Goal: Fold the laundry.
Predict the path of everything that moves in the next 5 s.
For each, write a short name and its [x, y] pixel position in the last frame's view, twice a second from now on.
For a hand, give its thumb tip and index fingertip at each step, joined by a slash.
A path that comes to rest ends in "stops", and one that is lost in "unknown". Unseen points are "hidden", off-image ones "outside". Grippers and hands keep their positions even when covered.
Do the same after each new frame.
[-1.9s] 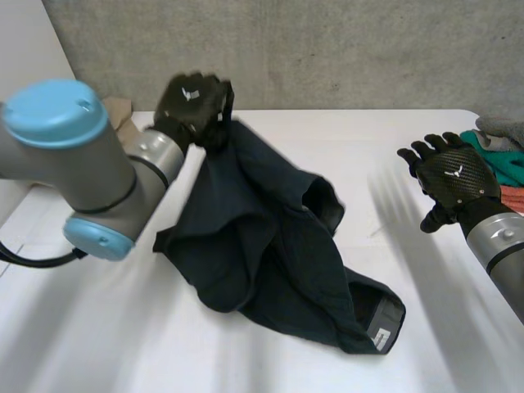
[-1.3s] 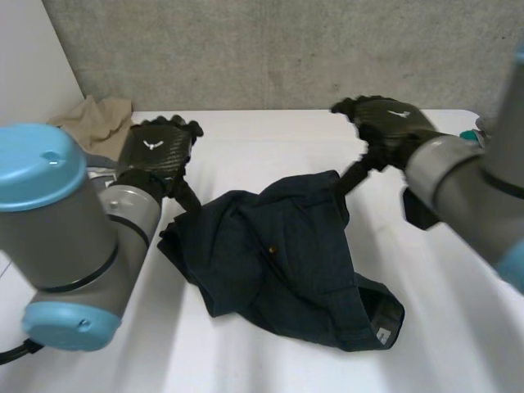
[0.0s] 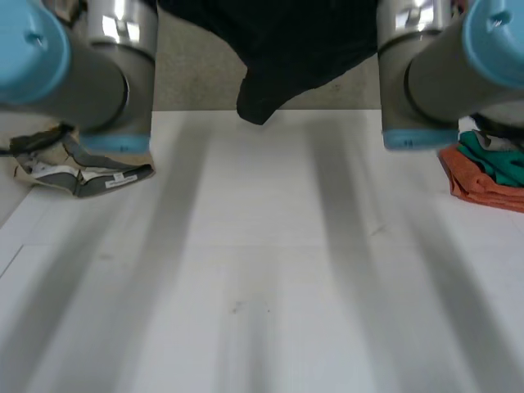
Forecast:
dark navy shorts: [270, 31] [287, 170] [278, 266] [274, 287] [273, 285] [269, 277] [263, 261] [269, 251] [279, 242] [288, 233] [293, 232]
left robot hand: outside [196, 234]/[215, 201] [200, 339]/[225, 296] [226, 235]/[246, 174] [225, 226]/[243, 205] [176, 260]/[194, 229] [184, 333]/[215, 272] [192, 305]/[219, 249] [200, 251]/[218, 209] [208, 196]/[217, 170] [206, 176]/[222, 121]
right robot hand: outside [337, 218]/[323, 192] [377, 340]/[349, 313] [382, 356]/[354, 328] [379, 349]/[349, 321] [378, 333]/[351, 307] [370, 277]/[349, 248] [366, 242]/[348, 214] [363, 211]/[347, 187] [360, 180]/[346, 160] [380, 185]/[359, 147]

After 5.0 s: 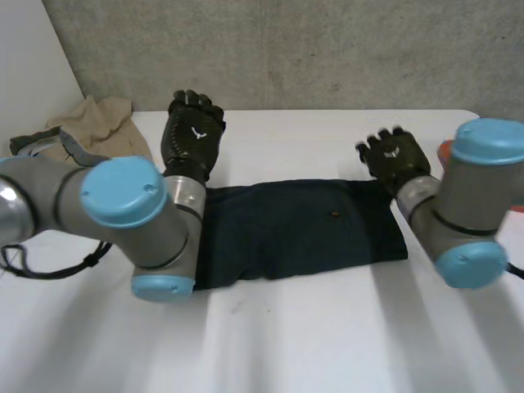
dark navy shorts: [293, 232] [297, 237] [303, 244] [304, 248] [302, 252] [301, 254] [298, 249] [291, 236] [393, 132] [495, 29] [501, 129]
left robot hand: [206, 176]/[222, 121] [195, 210]/[210, 133] [187, 209]/[200, 123] [238, 235]/[250, 171] [269, 244]/[283, 196] [262, 230]/[287, 165] [264, 229]/[303, 148] [258, 221]/[296, 147] [280, 202]/[320, 115] [303, 183]/[343, 84] [312, 210]/[357, 113]
right robot hand: [380, 185]/[359, 147] [414, 236]/[400, 209] [268, 254]/[257, 228] [301, 250]/[283, 204] [351, 240]/[323, 179] [346, 264]/[311, 197] [331, 295]/[296, 225] [323, 262]/[295, 201] outside outside [504, 135]/[472, 109]

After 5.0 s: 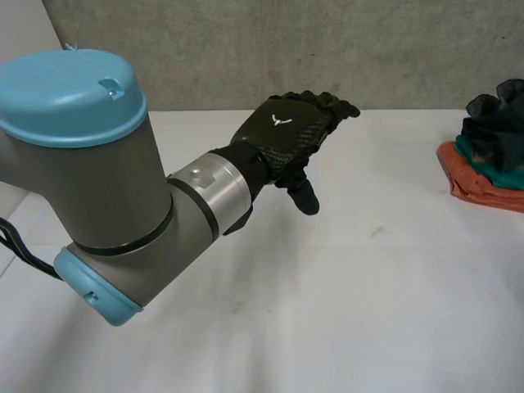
khaki shorts: hidden hidden [87, 150] [87, 150] [87, 149] [159, 179] [266, 231] [272, 239] [275, 235] [290, 227] [304, 219]
left robot hand: [312, 210]/[357, 113] [327, 220]/[382, 120] [323, 177]/[371, 57] [142, 155]/[162, 80] [102, 164]/[111, 124] [176, 146]/[185, 120] [263, 157]/[282, 120] [178, 192]/[212, 128] [192, 201]/[213, 173] [190, 224]/[211, 184] [189, 247]/[208, 194]
right robot hand: [504, 135]/[472, 109] outside outside [400, 193]/[369, 115] [406, 238]/[376, 167] [417, 235]/[391, 163] [418, 244]/[398, 168] [390, 284]/[374, 204] [388, 250]/[383, 201] [397, 262]/[384, 207] [405, 274]/[385, 213]

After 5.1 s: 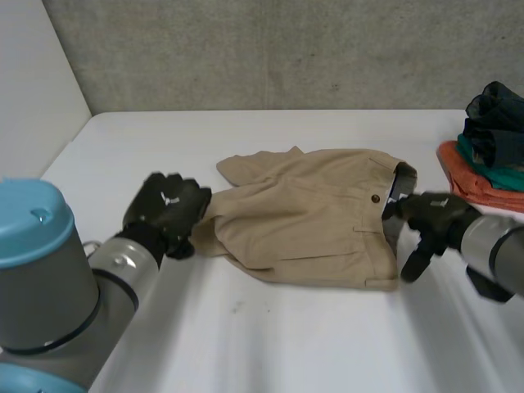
khaki shorts: [307, 217] [308, 215] [309, 209] [305, 221] [287, 166] [258, 78] [247, 196] [252, 205] [259, 208] [266, 211] [291, 269]
left robot hand: [188, 252]/[208, 196] [181, 253]/[201, 210] [190, 236]/[207, 209] [133, 240]/[162, 192] [151, 191]/[170, 147] [160, 106]/[166, 66] [170, 281]/[191, 237] [182, 253]/[196, 212] [167, 264]/[183, 224] [152, 276]/[170, 236] [164, 340]/[205, 275]
right robot hand: [407, 277]/[385, 214] [378, 276]/[362, 232] [391, 254]/[373, 217] [442, 206]/[406, 168] [403, 166]/[375, 127] [354, 98]/[340, 61] [354, 233]/[331, 201] [359, 265]/[334, 232] [371, 262]/[343, 227] [383, 259]/[353, 223] [430, 331]/[385, 296]

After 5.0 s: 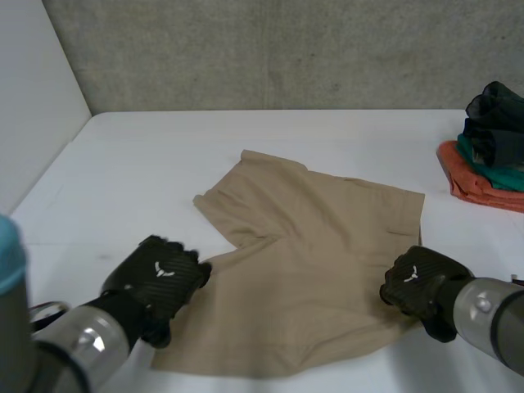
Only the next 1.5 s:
khaki shorts: [291, 269] [299, 262] [301, 259] [304, 257]
left robot hand: [164, 340]/[205, 275] [195, 385]/[224, 332] [191, 373]/[218, 324] [187, 362]/[212, 316]
right robot hand: [430, 331]/[385, 296] [422, 306]/[382, 268] [423, 301]/[383, 261] [425, 295]/[385, 255]

